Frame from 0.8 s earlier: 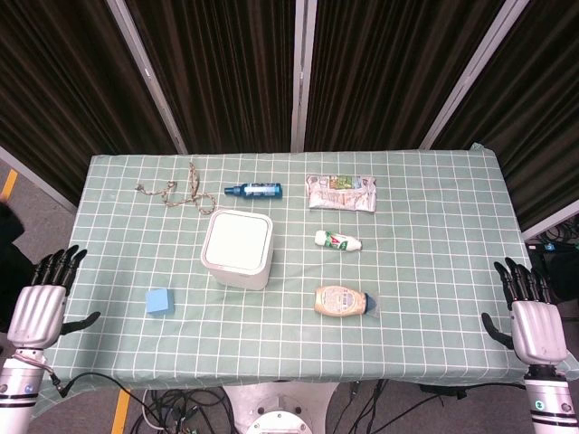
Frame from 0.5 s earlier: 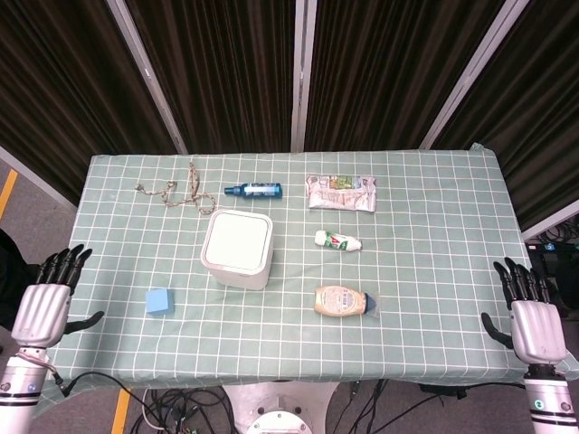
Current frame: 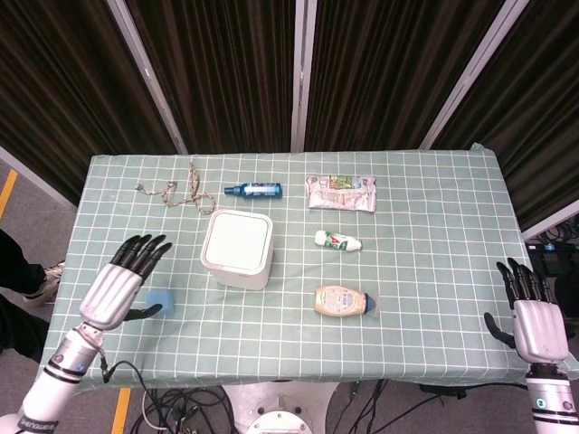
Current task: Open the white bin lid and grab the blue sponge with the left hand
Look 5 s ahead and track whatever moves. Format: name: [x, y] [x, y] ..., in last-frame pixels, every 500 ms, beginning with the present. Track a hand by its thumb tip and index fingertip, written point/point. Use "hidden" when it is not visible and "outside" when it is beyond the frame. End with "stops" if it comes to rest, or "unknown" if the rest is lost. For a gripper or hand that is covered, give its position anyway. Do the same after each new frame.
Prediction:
blue sponge: [160, 302] hidden [160, 302] [160, 302] [160, 302] [160, 302] [160, 302] [157, 301] [153, 287] [178, 260] [218, 242]
white bin lid: [237, 241] [237, 241] [239, 242] [239, 223] [240, 211] stops
left robot hand: [162, 307]/[172, 243] [212, 310]/[239, 256] [214, 313]/[240, 259] [185, 306]/[201, 247] [165, 314]/[176, 255] [161, 329]/[171, 276] [167, 320]/[176, 277] [168, 311]/[175, 285] [166, 292]/[171, 272] [192, 264]/[198, 243] [231, 247]/[239, 227]

